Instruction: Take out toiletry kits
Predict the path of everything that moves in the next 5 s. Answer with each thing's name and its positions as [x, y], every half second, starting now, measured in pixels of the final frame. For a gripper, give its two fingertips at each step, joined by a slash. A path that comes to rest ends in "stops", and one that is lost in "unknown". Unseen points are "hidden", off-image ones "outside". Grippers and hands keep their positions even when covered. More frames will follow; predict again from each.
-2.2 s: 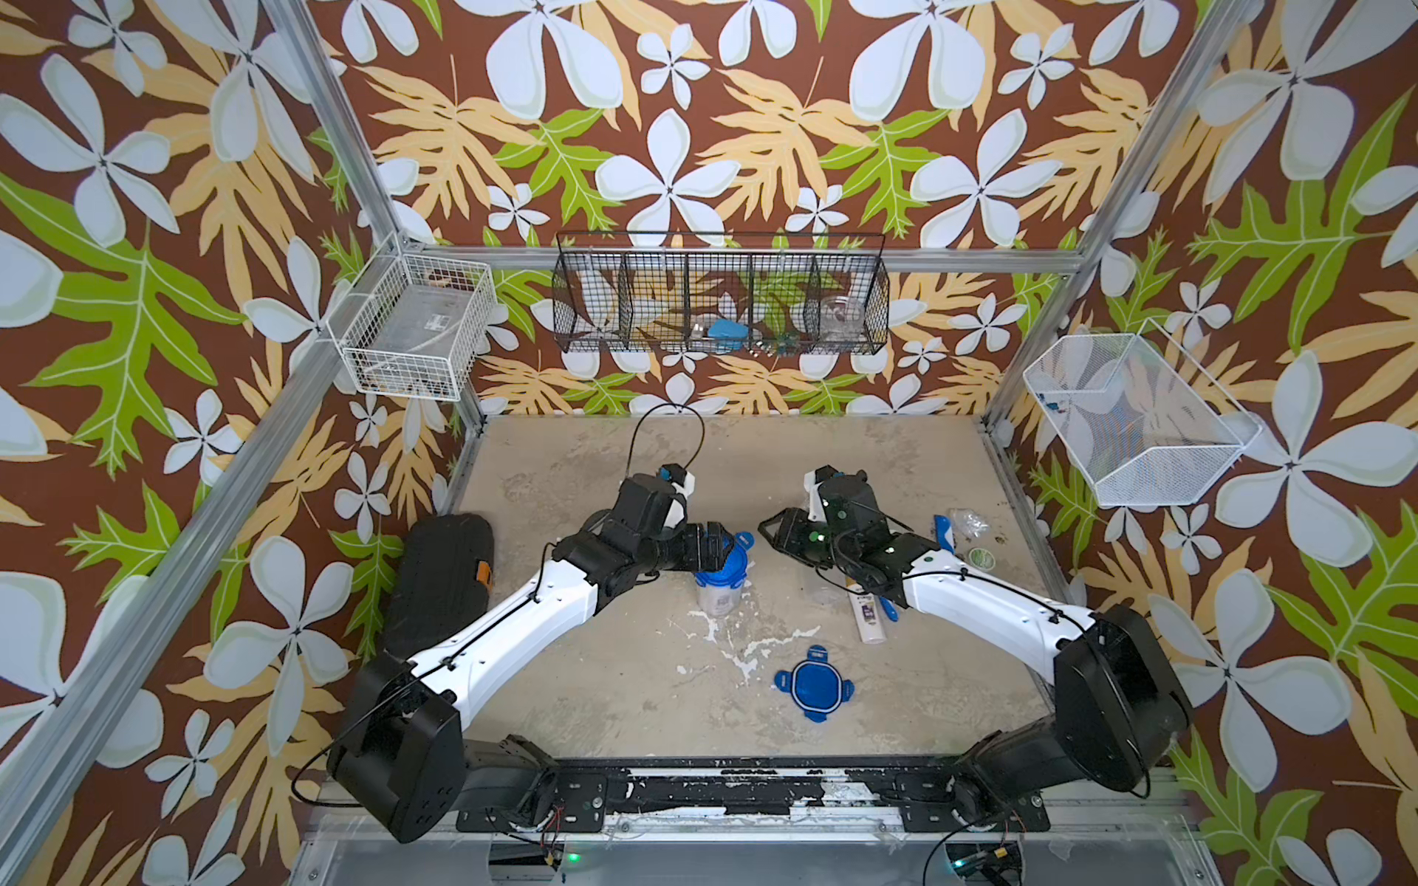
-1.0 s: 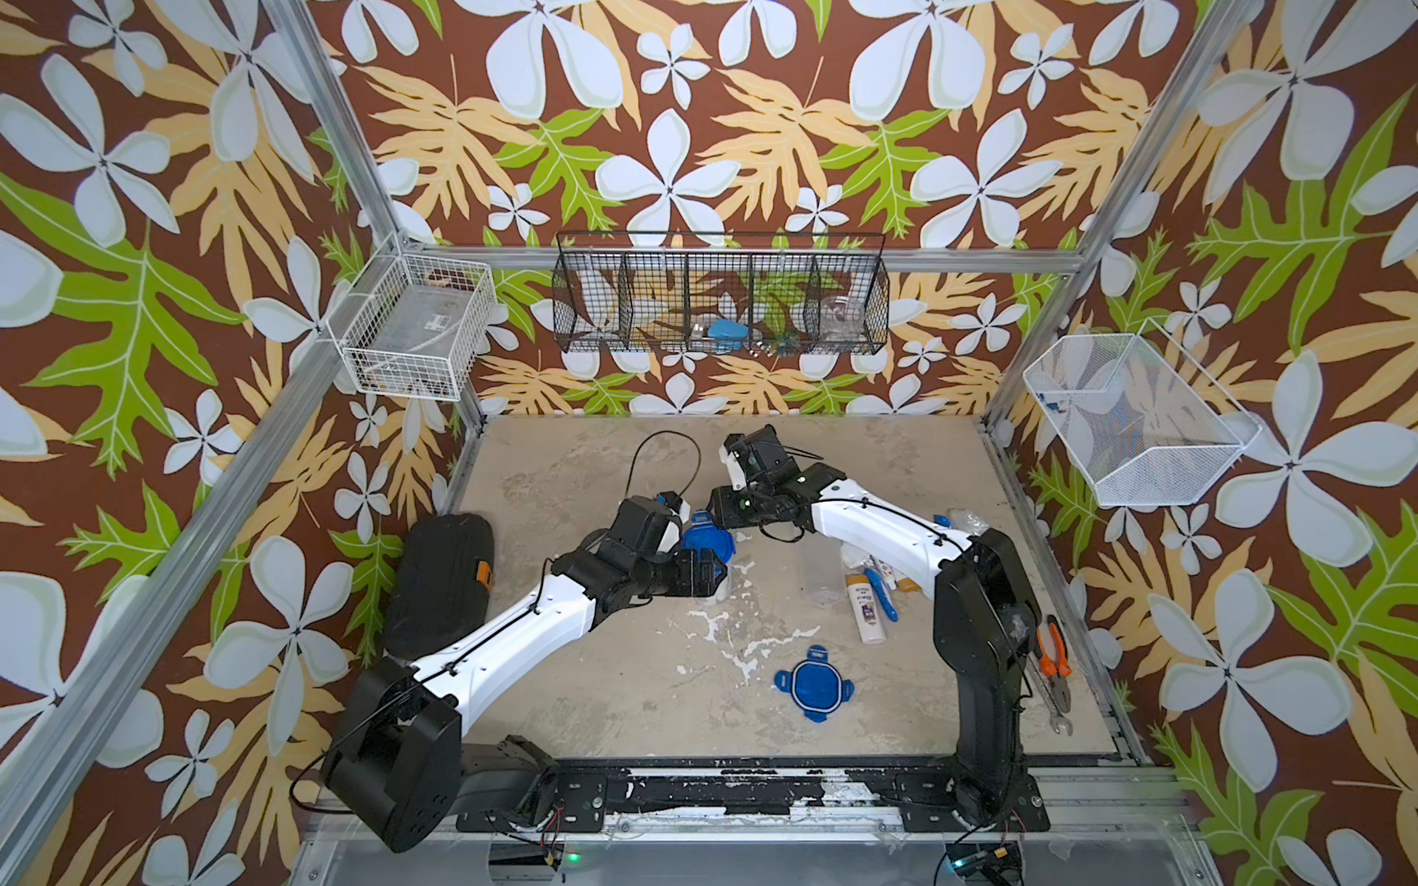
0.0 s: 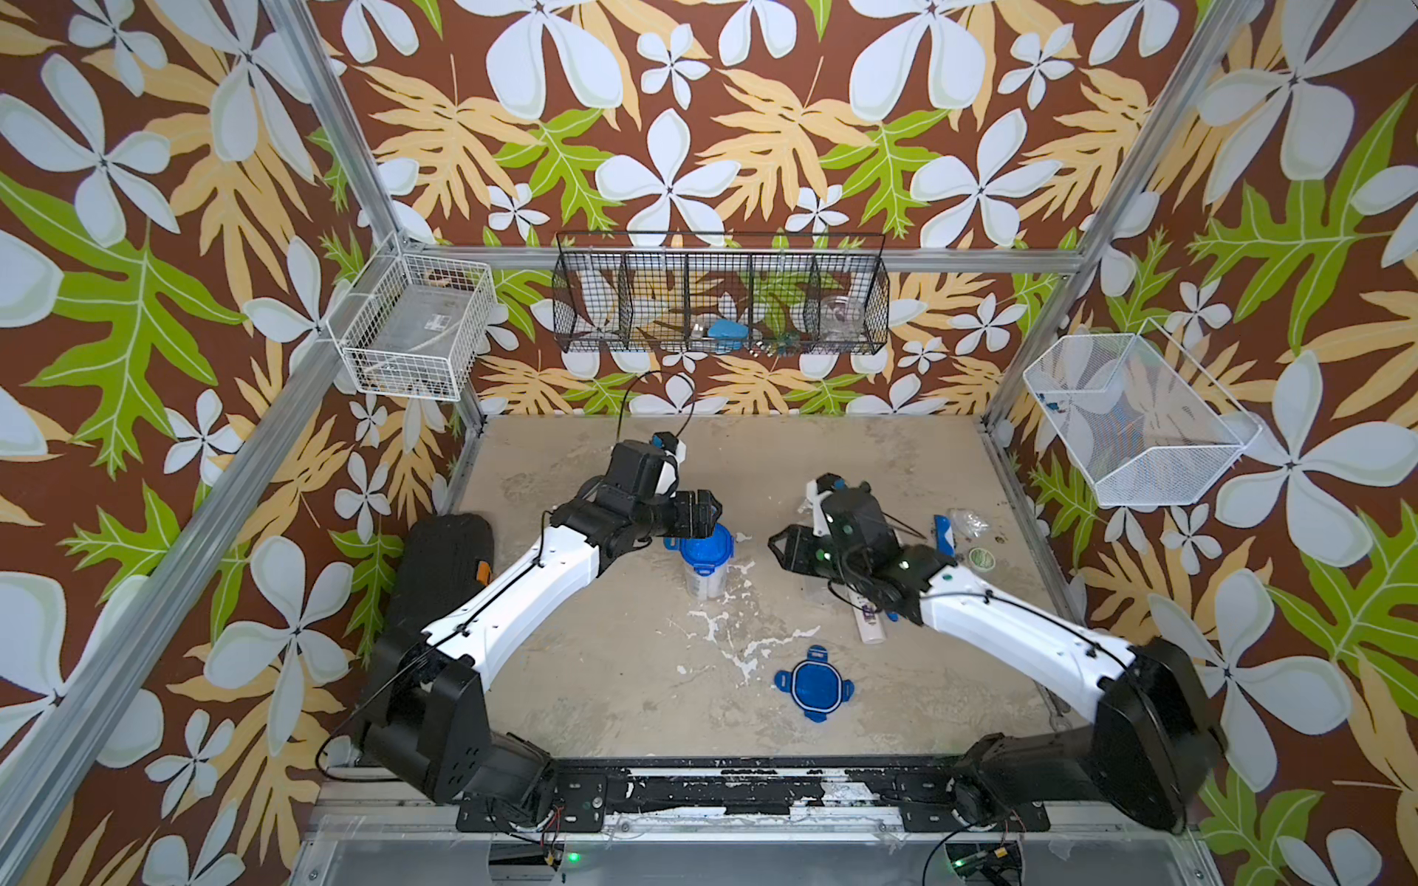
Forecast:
blue clip lid: [705, 545] [707, 549] [706, 548] [702, 553] [703, 558] [711, 571] [733, 636] [747, 660] stops
robot's left gripper: [678, 509]/[720, 509] [684, 537]/[722, 539] [683, 548]/[719, 548] [682, 546]/[717, 547] [679, 544]/[717, 545] [691, 525]/[729, 526] [703, 523]/[738, 525] [663, 508]/[699, 500] [652, 557]/[678, 540] [661, 577]/[684, 560] [655, 581]/[679, 566]
robot's right gripper: [769, 542]/[789, 546] [757, 533]/[765, 548] [727, 528]/[731, 544] [718, 528]/[719, 534] [722, 516]/[728, 530] [751, 521]/[763, 535] [767, 570]/[781, 581] [760, 597]/[785, 597] [697, 618]/[738, 580] [679, 597]/[720, 561] [670, 604]/[699, 573]

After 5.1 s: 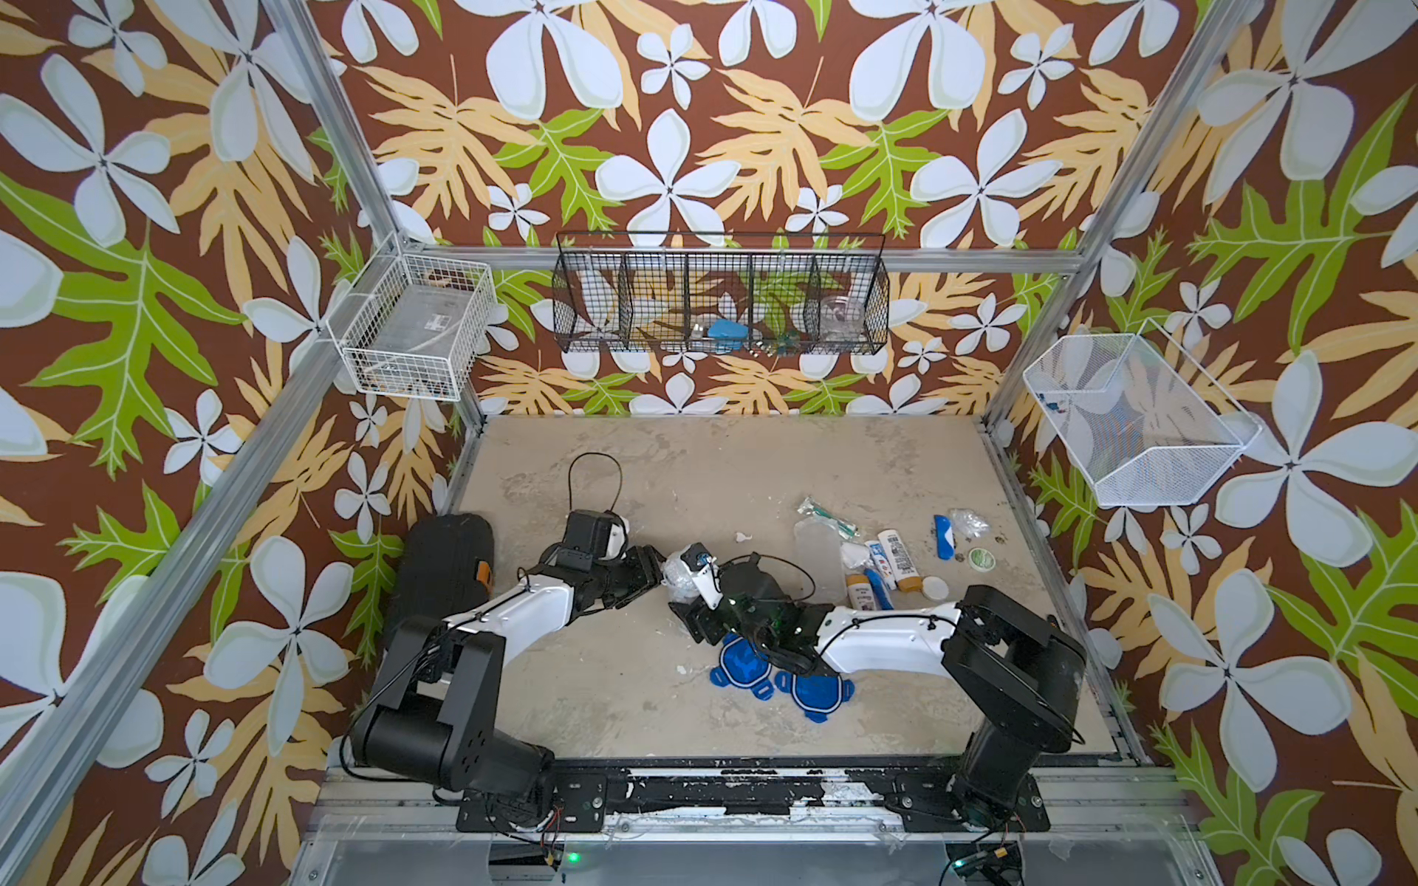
clear plastic container: [691, 583] [648, 641] [657, 649] [669, 653] [661, 652] [652, 650] [646, 640] [644, 627] [643, 630] [662, 631] [682, 607]
crumpled clear plastic packet: [680, 571] [622, 609] [619, 601] [620, 591] [620, 590] [620, 590] [622, 582] [627, 569] stops
wrapped toothbrush kit: hidden hidden hidden [658, 651] [650, 649] [641, 647] [636, 638] [635, 627] [632, 630] [639, 636] [645, 646]
robot's left gripper: [651, 583]/[676, 568] [581, 583]/[617, 566] [575, 597]/[611, 580] [574, 577]/[607, 560] [573, 581]/[607, 564] [576, 582]/[610, 566] stops
robot's right gripper: [668, 606]/[698, 576] [625, 657]/[651, 627] [637, 661]/[676, 624] [664, 694]/[698, 653] [657, 694]/[688, 654] [659, 684]/[688, 649] [658, 681]/[687, 646] [663, 665]/[694, 629] [665, 674]/[695, 638] [683, 675]/[713, 638] [698, 662]/[730, 625]

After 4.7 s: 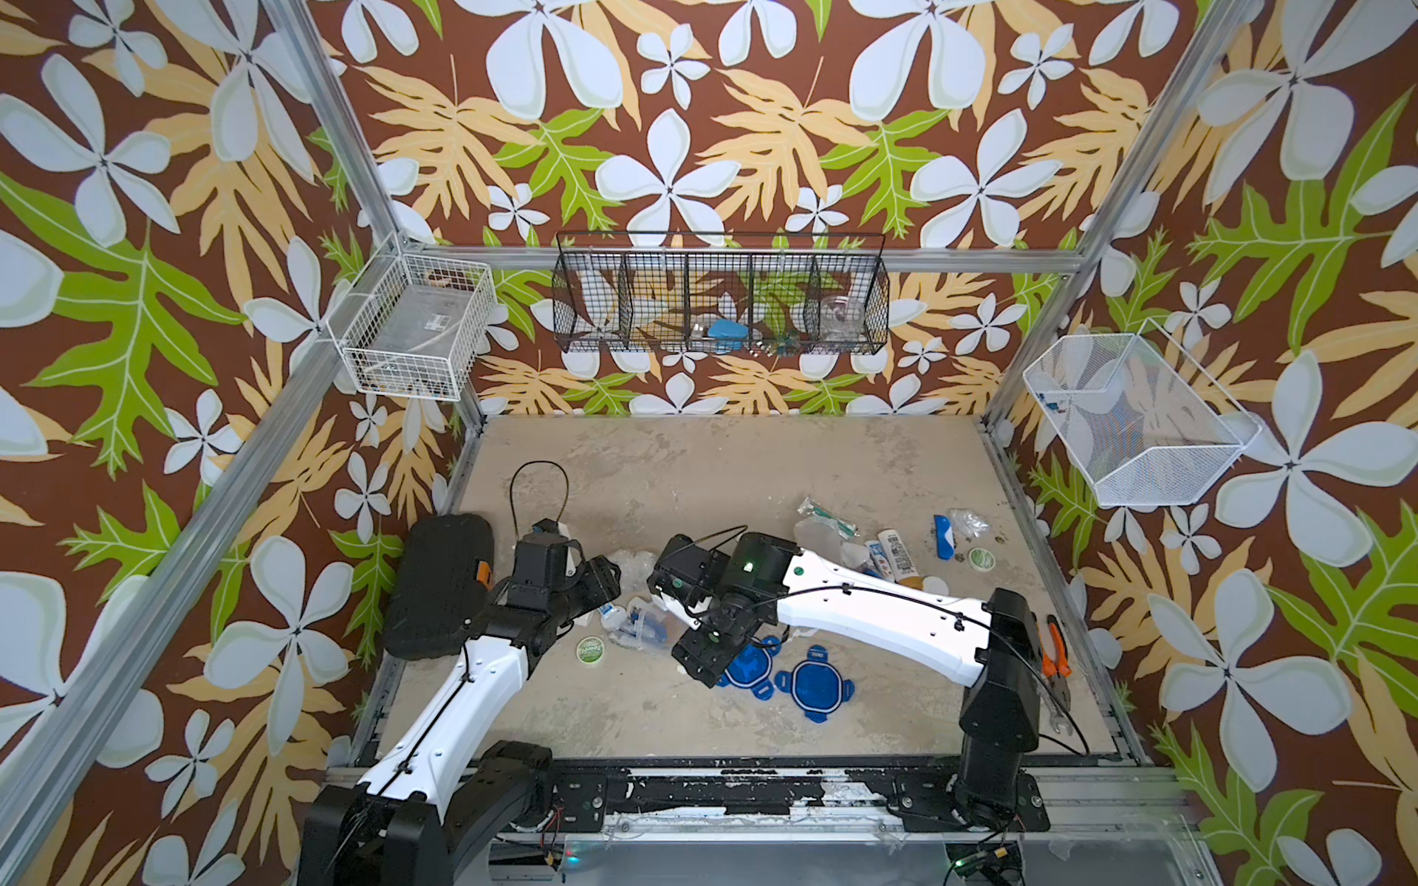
clear plastic container: [676, 622] [687, 593] [712, 559] [690, 571] [697, 547] [697, 549] [690, 562] [687, 568] [692, 576] stops
wrapped toothbrush kit: [642, 636] [648, 654] [649, 658] stops
robot's left gripper: [586, 587]/[618, 570] [586, 588]/[618, 571] [594, 585]/[624, 568] [594, 577]/[624, 560] [593, 566]/[623, 548] [582, 557]/[615, 539] [584, 576]/[617, 557] [590, 571]/[623, 553] [528, 527]/[576, 506] [497, 583]/[553, 559] [510, 553]/[567, 537]
robot's right gripper: [692, 674]/[723, 636] [704, 650]/[737, 614] [729, 598]/[766, 581] [685, 624]/[720, 609] [681, 575]/[719, 563] [696, 601]/[732, 588] [688, 608]/[724, 596] [678, 592]/[729, 573] [863, 536]/[924, 538] [954, 573]/[1022, 600] [938, 567]/[998, 586]

